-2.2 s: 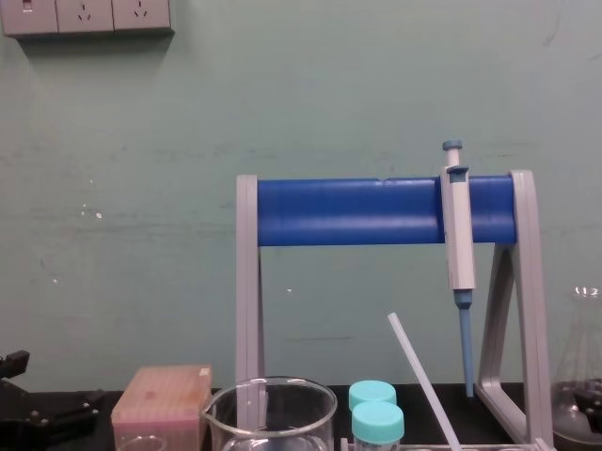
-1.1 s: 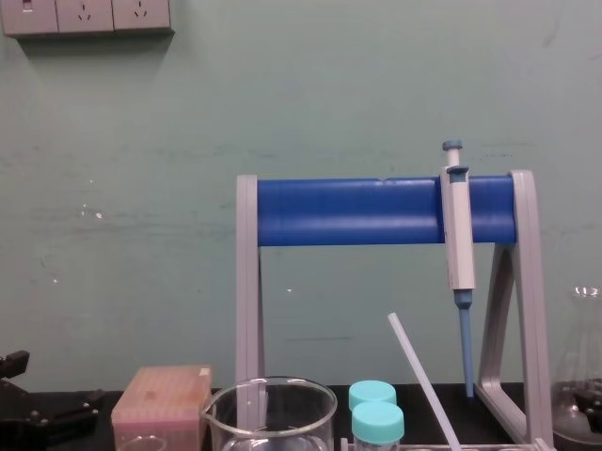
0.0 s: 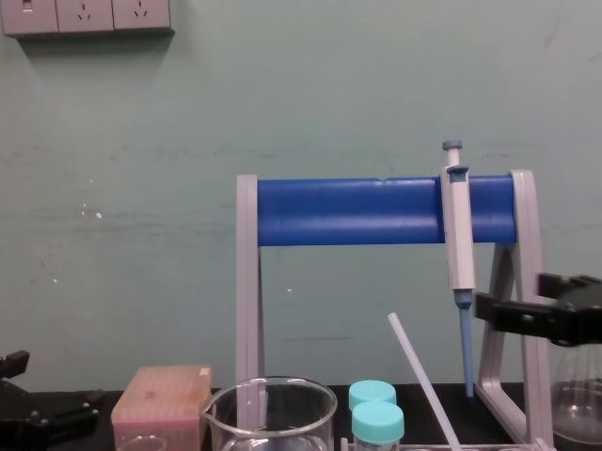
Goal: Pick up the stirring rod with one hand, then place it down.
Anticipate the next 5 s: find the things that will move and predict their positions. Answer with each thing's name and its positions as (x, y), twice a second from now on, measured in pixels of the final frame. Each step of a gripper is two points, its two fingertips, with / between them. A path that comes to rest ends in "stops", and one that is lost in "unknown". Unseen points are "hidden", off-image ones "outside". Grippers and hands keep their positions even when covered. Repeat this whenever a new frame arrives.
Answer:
white stirring rod: (454, 444) (454, 444) (454, 444) (454, 444) (454, 444) (454, 444) (457, 443) (453, 418) (454, 359) (460, 258) (464, 209)
right black gripper: (479, 306)/(542, 285) (415, 328)/(473, 307) (380, 348)/(436, 327) (365, 366)/(420, 345) (372, 363)/(416, 346) (386, 359)/(410, 350) (395, 356)/(404, 352) (397, 326)/(407, 322) (414, 262)/(424, 259) (433, 161)/(443, 160) (441, 114)/(451, 114)

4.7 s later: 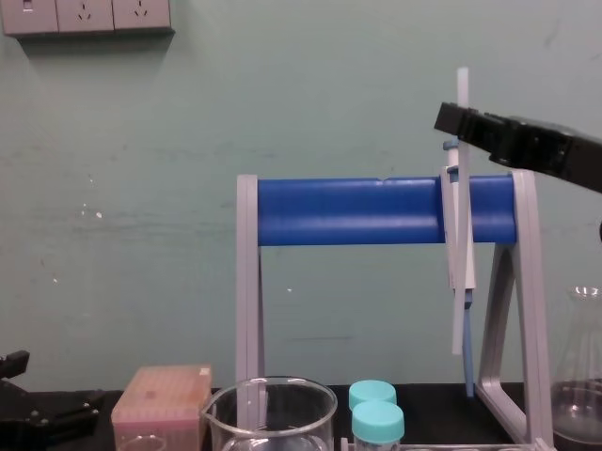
white stirring rod: (462, 211) (465, 208) (463, 211) (462, 215) (462, 218) (459, 222) (457, 224) (455, 233) (454, 241) (457, 275) (465, 350)
right black gripper: (440, 116)/(450, 116) (442, 113)/(451, 113) (440, 117)/(449, 117) (437, 120)/(447, 120) (437, 123)/(447, 123) (434, 128)/(444, 128) (431, 130)/(441, 130) (429, 140)/(438, 139) (426, 147)/(435, 146) (427, 179)/(436, 177) (425, 255)/(435, 252)

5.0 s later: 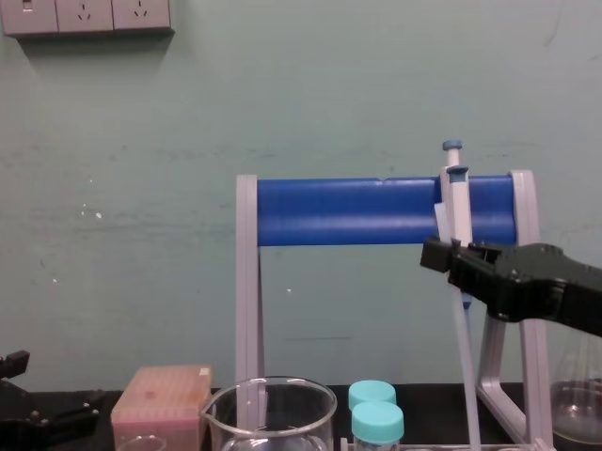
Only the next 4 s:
white stirring rod: (465, 350) (464, 378) (464, 406) (464, 422) (463, 434) (454, 437) (449, 442) stops
right black gripper: (425, 255)/(435, 252) (424, 282)/(435, 278) (423, 308)/(434, 305) (421, 325)/(432, 321) (417, 337)/(430, 331) (413, 335)/(441, 323) (436, 321)/(487, 305) (518, 343)/(563, 322) (567, 366)/(600, 342)

